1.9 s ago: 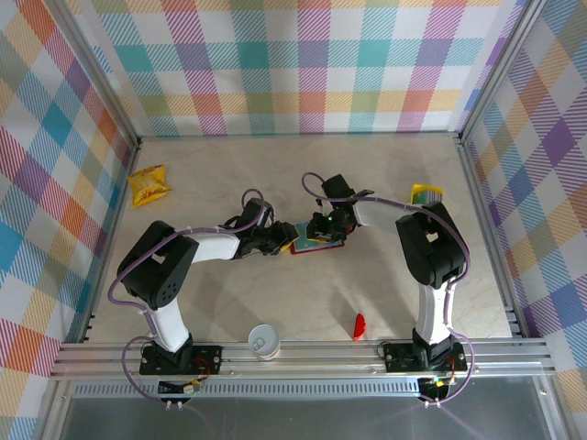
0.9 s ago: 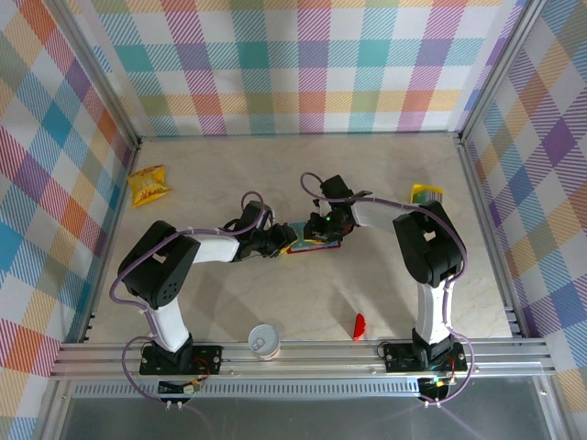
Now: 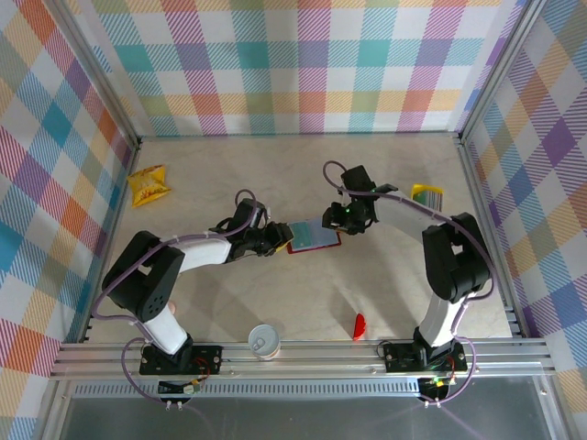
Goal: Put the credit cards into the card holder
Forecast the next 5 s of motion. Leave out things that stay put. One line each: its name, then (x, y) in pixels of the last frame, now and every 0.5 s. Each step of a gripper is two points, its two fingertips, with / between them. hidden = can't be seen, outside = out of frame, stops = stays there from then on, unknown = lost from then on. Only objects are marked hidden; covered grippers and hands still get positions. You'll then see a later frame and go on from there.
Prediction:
robot's right gripper: (327, 227)/(337, 229) (324, 229)/(333, 231) (320, 227)/(329, 228) (321, 231)/(331, 231) (317, 232)/(325, 232) (309, 230)/(317, 232) (308, 229)/(316, 230) (319, 228)/(331, 228) (320, 233)/(333, 232) (315, 232)/(326, 233) (312, 231)/(322, 232)

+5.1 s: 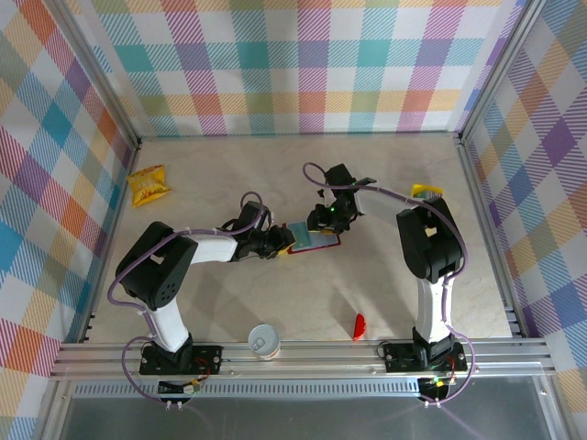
robot's left gripper: (287, 245)/(293, 241) (287, 245)/(293, 241) (287, 245)/(293, 241) (287, 245)/(293, 241) (287, 245)/(293, 241) (287, 245)/(293, 241) (285, 243)/(291, 239) (276, 242)/(282, 238) (272, 246)/(278, 241) (273, 241)/(278, 237) (290, 223)/(296, 220)
robot's right gripper: (312, 231)/(322, 232) (320, 225)/(332, 225) (319, 230)/(331, 230) (317, 231)/(328, 231) (309, 232)/(318, 233) (300, 233)/(308, 235) (296, 236)/(304, 238) (289, 235)/(297, 236) (274, 231)/(282, 232) (277, 210)/(286, 211) (399, 197)/(413, 204)

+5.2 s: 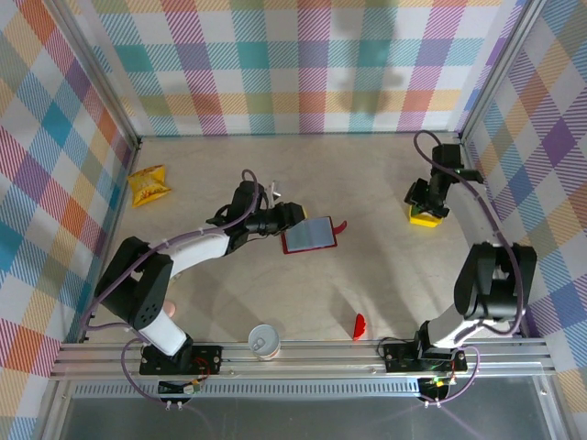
robot's left gripper: (301, 218)/(307, 215) (310, 218)/(316, 215) (314, 215)/(319, 212) stops
robot's right gripper: (413, 203)/(429, 209) (423, 196)/(441, 199) (421, 202)/(439, 202) (428, 199)/(434, 199) (430, 197)/(431, 197) (426, 196)/(432, 195) (426, 200)/(449, 198) (430, 202)/(449, 200) (437, 195)/(445, 194) (431, 202)/(449, 201) (434, 204)/(451, 202)

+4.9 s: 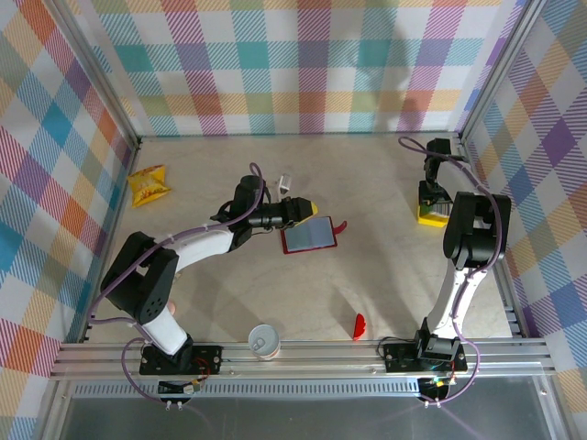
teal credit card: (426, 204) (430, 204) (434, 204) (431, 204) (407, 207) (399, 208) (400, 208) (404, 208) (406, 208) stops
yellow bin of cards: (434, 205) (438, 205) (441, 205) (438, 205) (415, 210) (406, 211) (407, 211) (409, 211) (412, 211) (416, 211) (417, 211)
robot's right gripper: (432, 204)/(453, 201) (442, 202)/(446, 202) (443, 199)/(443, 199) (428, 198)/(428, 198) (404, 203)/(404, 203) (405, 205)/(425, 207) (402, 201)/(427, 200) (409, 201)/(426, 200) (409, 201)/(435, 198) (417, 201)/(436, 198) (423, 199)/(430, 198)

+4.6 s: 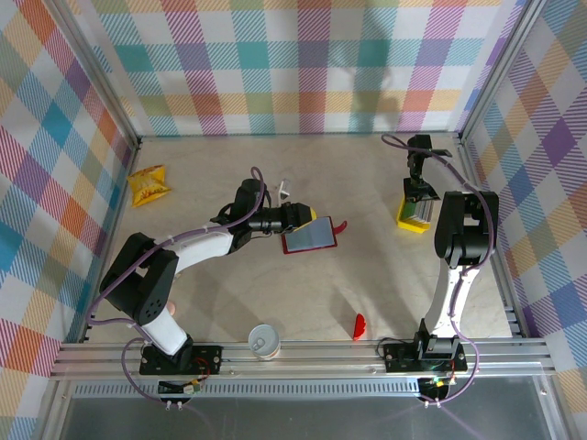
teal credit card: (409, 208) (410, 207) (412, 205) (413, 203) (411, 191) (394, 165) (363, 166) (344, 166) stops
robot's left gripper: (312, 219)/(316, 217) (313, 220)/(317, 218) (313, 221)/(318, 218) (314, 221)/(319, 219) (321, 215)/(326, 212) (326, 192)/(333, 180) (333, 174)/(331, 164) (337, 174)/(336, 169) (337, 169)/(337, 169) stops
robot's right gripper: (418, 201)/(435, 198) (424, 199)/(429, 198) (424, 197)/(424, 197) (418, 192)/(418, 192) (421, 178)/(421, 178) (400, 152)/(400, 152) (360, 155)/(360, 155) (354, 156)/(354, 156) (344, 163)/(352, 169) (355, 167)/(359, 171) (353, 171)/(355, 172)

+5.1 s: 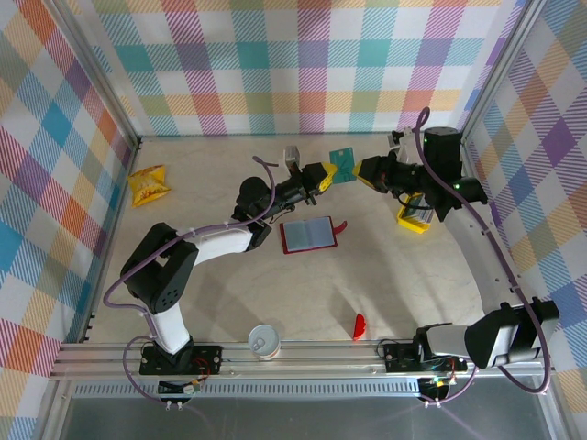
teal credit card: (342, 165) (342, 180) (340, 194) (332, 208) (324, 221) (318, 229) (316, 230) (314, 230) stops
robot's left gripper: (336, 168)/(336, 168) (331, 184)/(331, 171) (282, 199)/(298, 191) (264, 222)/(283, 215) (268, 236)/(284, 225) (267, 243)/(286, 232) (273, 242)/(290, 232) (279, 241)/(295, 231) (281, 241)/(296, 231) stops
robot's right gripper: (354, 171)/(354, 172) (352, 174)/(352, 174) (354, 201)/(354, 201) (353, 216)/(353, 216) (330, 233)/(330, 233) (327, 232)/(327, 232) (326, 234)/(326, 234) (323, 234)/(323, 234) stops

